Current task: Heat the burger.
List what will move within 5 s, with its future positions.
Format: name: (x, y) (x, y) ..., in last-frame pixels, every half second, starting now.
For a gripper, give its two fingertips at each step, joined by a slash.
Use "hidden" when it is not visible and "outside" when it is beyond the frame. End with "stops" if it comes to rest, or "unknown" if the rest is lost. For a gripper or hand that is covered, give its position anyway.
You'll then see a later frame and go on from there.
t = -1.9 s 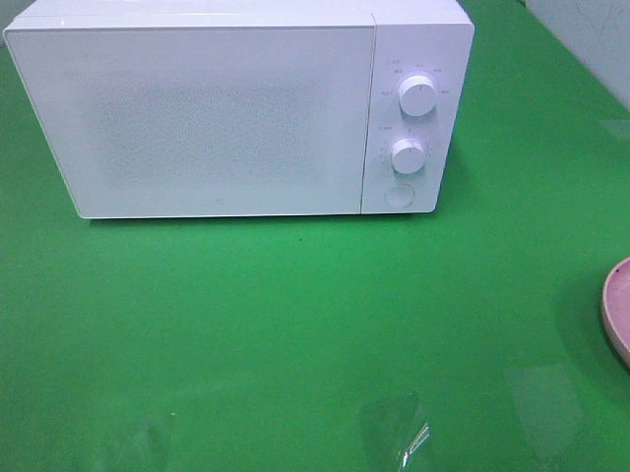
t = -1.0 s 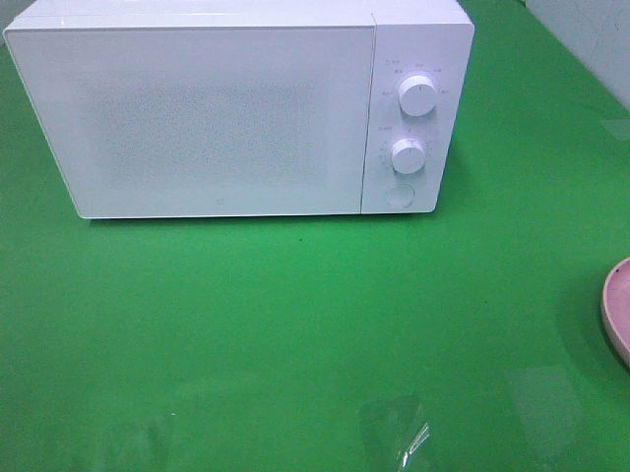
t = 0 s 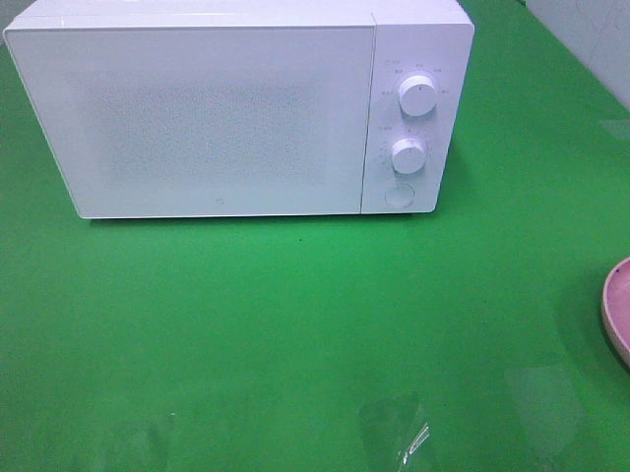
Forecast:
black robot gripper: outside outside (597, 126)/(606, 114) (525, 163)/(535, 153) (466, 181)/(475, 173) (420, 189)/(429, 182) (428, 193)/(433, 184) (438, 209)/(438, 199) (423, 221)/(423, 211) (412, 213)/(412, 204) (401, 205)/(401, 196)

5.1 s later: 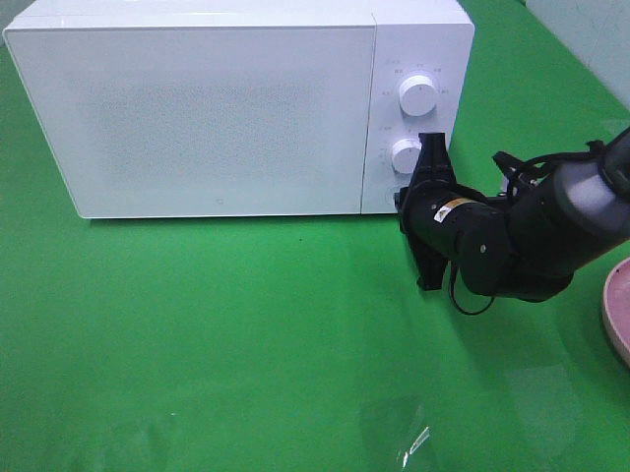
white microwave door: (202, 123) (202, 123) (202, 123) (202, 123) (174, 174) (127, 209) (121, 213) (116, 216) stops
black robot gripper: (399, 204)/(399, 195) (395, 202)/(395, 193) (396, 200)/(396, 191) (393, 199)/(393, 190) (392, 199)/(392, 190) (393, 200)/(393, 191) (396, 208)/(396, 199) (397, 215)/(398, 206) (397, 251)/(401, 240) (438, 301)/(439, 290) (516, 300)/(516, 289)

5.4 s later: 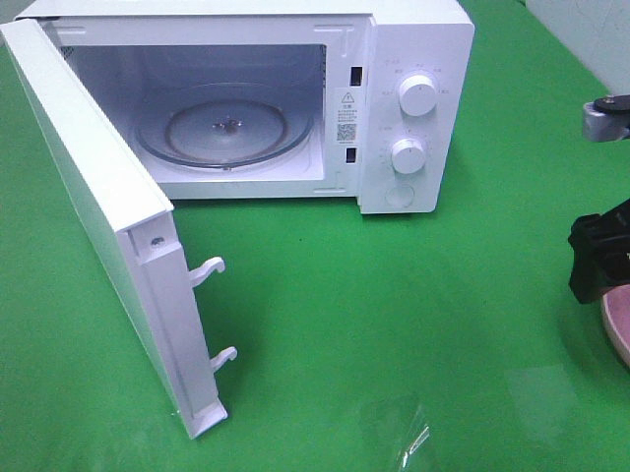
black robot gripper: (579, 300)/(577, 288) (579, 315)/(589, 300) (580, 330)/(600, 311) (581, 345)/(612, 323) (592, 348)/(615, 329) (604, 350)/(617, 335) (621, 349)/(625, 337) (628, 350)/(628, 338) (628, 358)/(628, 346) (628, 365)/(628, 352) (628, 371)/(628, 356)

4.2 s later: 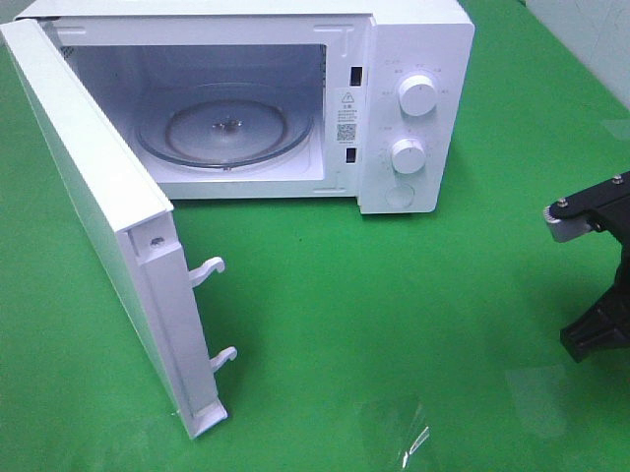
pink plate: hidden hidden hidden (628, 303) (628, 286) (608, 271) (580, 257) (533, 250) (480, 246) (445, 244) (417, 242)
burger with lettuce: hidden hidden hidden hidden (628, 234) (606, 224) (577, 211) (519, 203) (454, 196) (415, 199) (385, 202)
black robot gripper: (628, 362)/(628, 350) (628, 367)/(628, 354) (628, 373)/(628, 357) (628, 379)/(628, 361) (628, 364)/(628, 346) (624, 348)/(626, 330) (617, 332)/(621, 314) (575, 324)/(579, 305) (524, 319)/(527, 299) (500, 319)/(506, 300) (477, 326)/(480, 311)

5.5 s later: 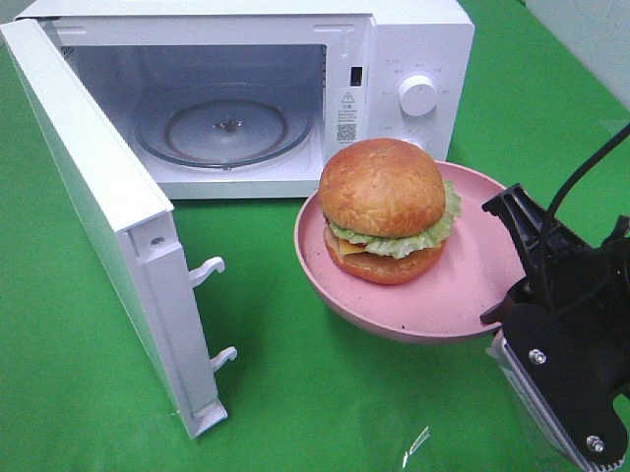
pink plate: (414, 251) (396, 256) (357, 221) (311, 206) (263, 190) (243, 175) (228, 163) (219, 149) (215, 133) (222, 130) (227, 128)
burger with lettuce: (386, 210) (368, 218) (332, 185) (288, 172) (243, 159) (224, 144) (210, 132) (203, 117) (198, 102) (203, 98) (209, 100)
black robot gripper: (488, 330)/(484, 316) (478, 336)/(472, 321) (431, 293)/(428, 278) (376, 272)/(377, 257) (321, 252)/(322, 237) (293, 232)/(294, 217) (272, 215)/(273, 201) (259, 196)/(260, 182) (251, 178)/(251, 165) (252, 172)/(252, 159) (253, 171)/(253, 157)

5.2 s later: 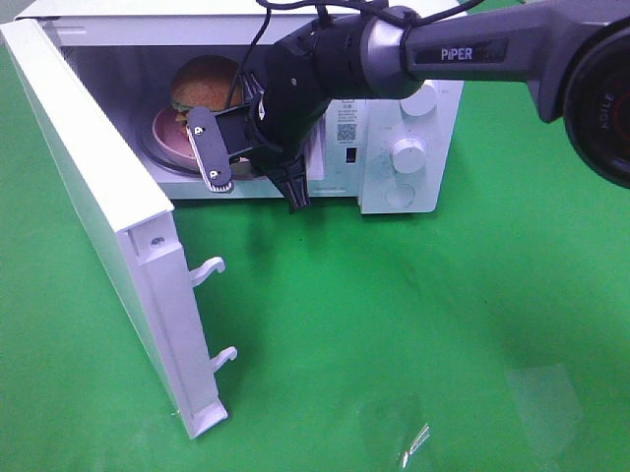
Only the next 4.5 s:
black robot gripper: (254, 170)/(254, 155) (255, 162)/(251, 125) (264, 171)/(259, 130) (288, 192)/(282, 146) (304, 186)/(309, 150) (381, 206)/(404, 179) (500, 227)/(546, 204) outside outside outside

